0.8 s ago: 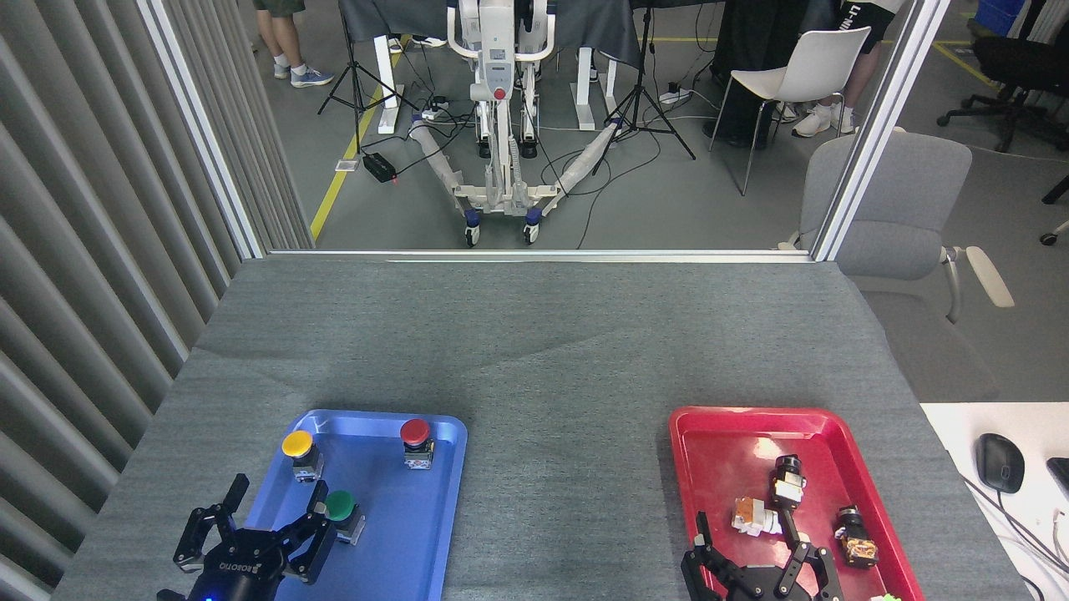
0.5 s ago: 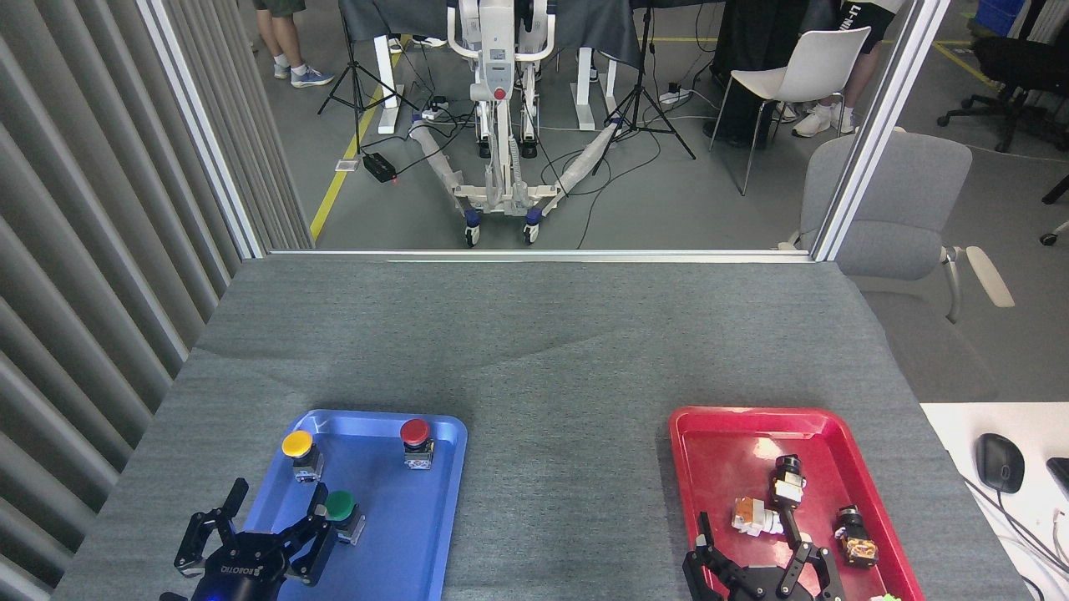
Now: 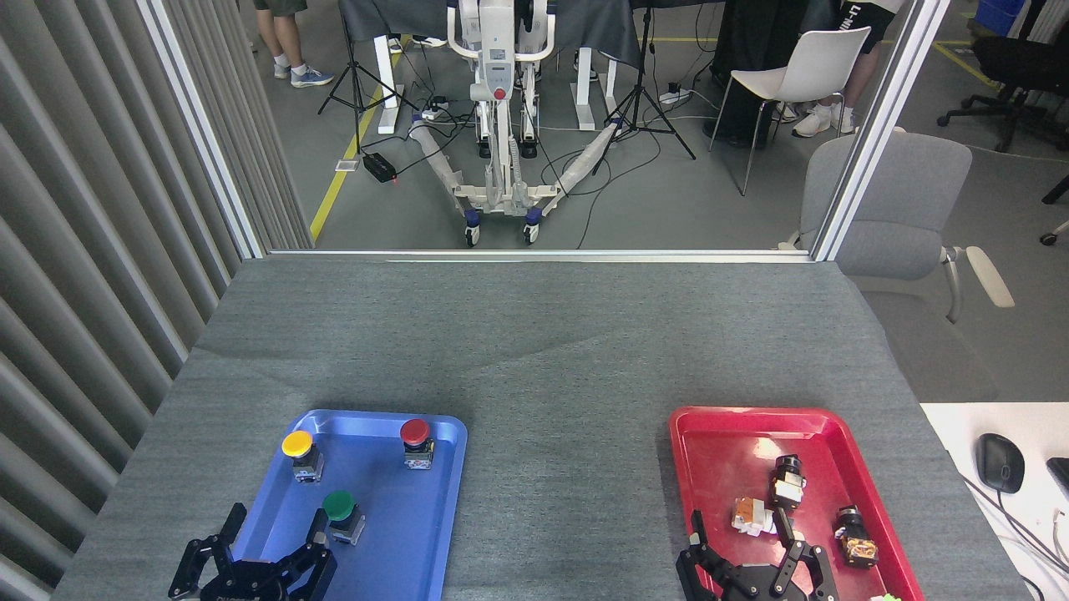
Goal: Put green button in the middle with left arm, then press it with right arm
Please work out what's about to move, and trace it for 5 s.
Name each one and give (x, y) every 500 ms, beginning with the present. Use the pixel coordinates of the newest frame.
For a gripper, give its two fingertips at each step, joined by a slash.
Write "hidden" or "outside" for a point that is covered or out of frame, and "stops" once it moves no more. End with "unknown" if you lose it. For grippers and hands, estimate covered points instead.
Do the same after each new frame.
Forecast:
green push button: (344, 516) (344, 516) (344, 516) (344, 516) (344, 516) (344, 516) (344, 516) (344, 516) (343, 516) (357, 515) (476, 477)
robot's left gripper: (241, 499)/(316, 503) (240, 512)/(316, 515) (237, 509)/(314, 511) (264, 526)/(338, 525) (268, 530)/(340, 528) (286, 532)/(354, 532) (296, 525)/(361, 529) (303, 507)/(366, 513) (321, 504)/(365, 509) (360, 505)/(360, 505) (483, 453)/(483, 453)
robot's right gripper: (772, 508)/(697, 512) (770, 513)/(695, 516) (765, 510)/(691, 513) (766, 508)/(692, 510) (770, 507)/(695, 508) (772, 492)/(696, 492) (777, 492)/(701, 492) stops

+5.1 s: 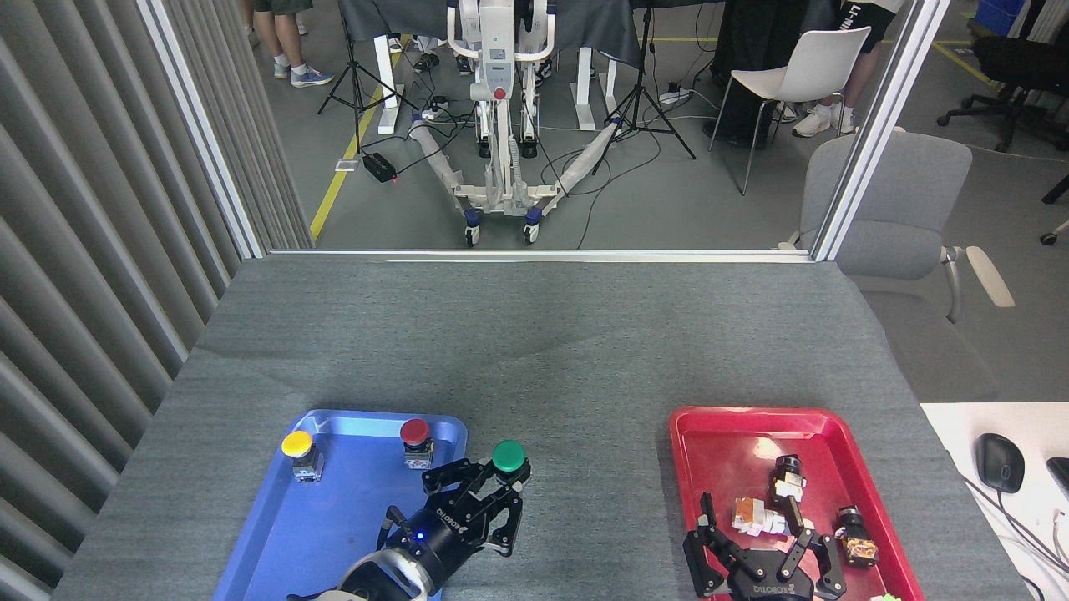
green push button: (509, 466) (579, 487) (578, 497) (580, 506) stops
robot's left gripper: (517, 452)/(517, 452) (587, 473)/(588, 474) (557, 466)/(609, 504) (550, 453)/(609, 489) (323, 496)/(397, 503) (289, 512)/(364, 513) (271, 510)/(347, 506) stops
robot's right gripper: (784, 495)/(707, 494) (782, 496)/(705, 495) (781, 494)/(705, 493) (780, 492)/(704, 491) (717, 473)/(690, 474) (648, 462)/(648, 462) (607, 478)/(607, 478) (594, 491)/(594, 491) (592, 484)/(592, 484) (582, 498)/(582, 498) (660, 465)/(589, 475)

